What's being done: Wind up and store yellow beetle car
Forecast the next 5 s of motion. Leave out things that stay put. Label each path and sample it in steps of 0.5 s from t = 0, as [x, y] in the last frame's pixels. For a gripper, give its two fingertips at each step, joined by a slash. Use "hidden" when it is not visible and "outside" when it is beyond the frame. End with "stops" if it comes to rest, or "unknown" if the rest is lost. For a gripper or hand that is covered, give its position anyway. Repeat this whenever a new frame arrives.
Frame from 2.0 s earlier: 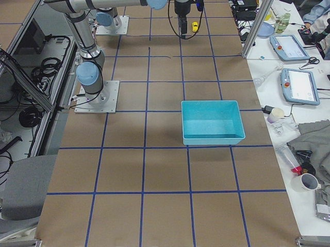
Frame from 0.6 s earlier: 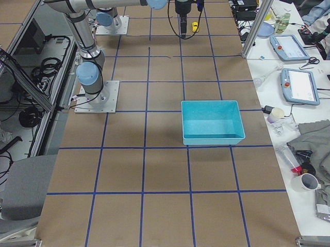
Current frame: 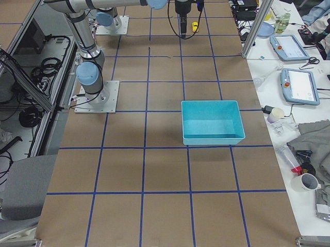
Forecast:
robot's left gripper: outside outside outside outside/[188, 1] outside/[192, 2] [186, 7]/[196, 10] [191, 18]/[202, 19] [191, 24]/[201, 24] [190, 26]/[200, 26] [192, 28]/[198, 28] [194, 28]/[199, 28]

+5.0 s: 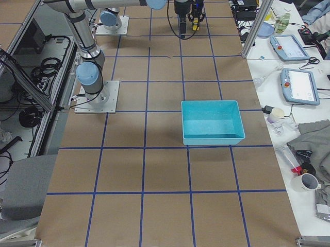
yellow beetle toy car: [195, 26] [196, 29] [196, 33] [196, 35] [196, 31] [195, 26] [196, 34] [196, 43] [197, 55] [197, 78] [198, 97]
robot's left gripper: [194, 28]/[199, 28] [195, 34]/[201, 33] [194, 38]/[200, 38] [194, 37]/[199, 37] [194, 32]/[199, 32] [194, 27]/[199, 27] [193, 22]/[198, 22] [192, 17]/[202, 17] [193, 6]/[202, 7] outside outside

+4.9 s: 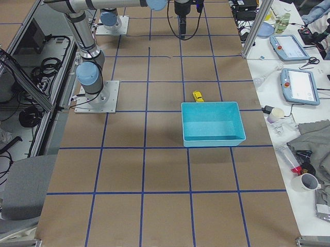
yellow beetle toy car: [198, 97] [198, 97] [198, 97] [198, 97] [198, 97] [198, 97] [198, 97] [199, 97] [200, 97] [201, 103] [202, 110]
robot's right gripper: [182, 28]/[183, 39] [178, 28]/[184, 39] [184, 50]/[197, 57] [191, 71]/[205, 73] [195, 86]/[208, 85] [192, 94]/[204, 91] [192, 97]/[204, 95] [193, 99]/[203, 97] [195, 99]/[201, 97] [196, 89]/[203, 89] [198, 99]/[205, 99]

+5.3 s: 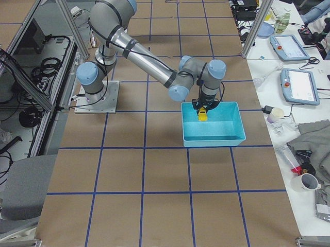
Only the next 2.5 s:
yellow beetle toy car: [203, 114] [202, 121] [201, 127] stops
robot's right gripper: [197, 112]/[205, 112] [197, 124]/[204, 123] [195, 124]/[206, 124] [195, 103]/[210, 106] [187, 54]/[200, 61] [177, 27]/[182, 36]

